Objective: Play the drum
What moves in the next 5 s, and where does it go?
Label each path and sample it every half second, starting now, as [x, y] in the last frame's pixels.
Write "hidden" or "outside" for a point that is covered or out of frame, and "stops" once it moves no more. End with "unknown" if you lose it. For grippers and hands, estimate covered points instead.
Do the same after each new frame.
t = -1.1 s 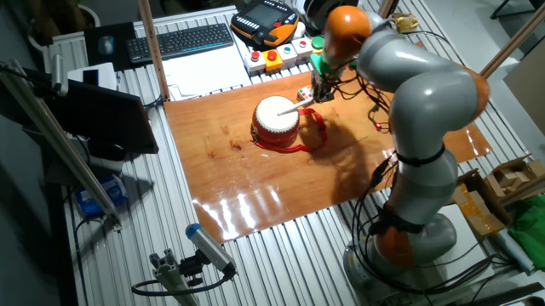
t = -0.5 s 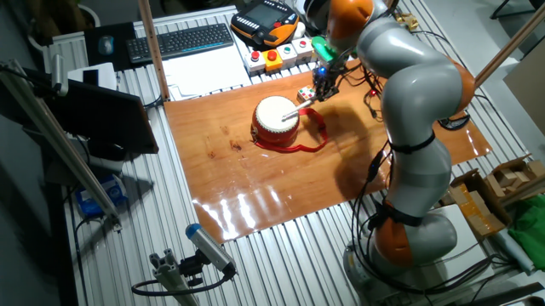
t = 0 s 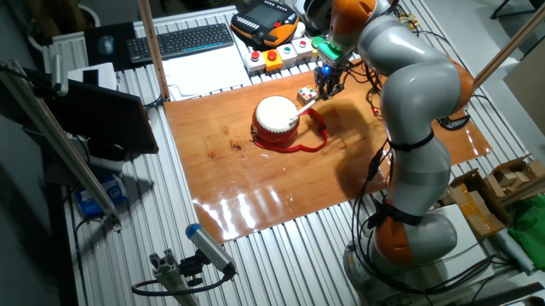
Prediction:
wooden drumstick: [308, 105] [314, 106] [318, 107] [322, 110] [321, 113] stops

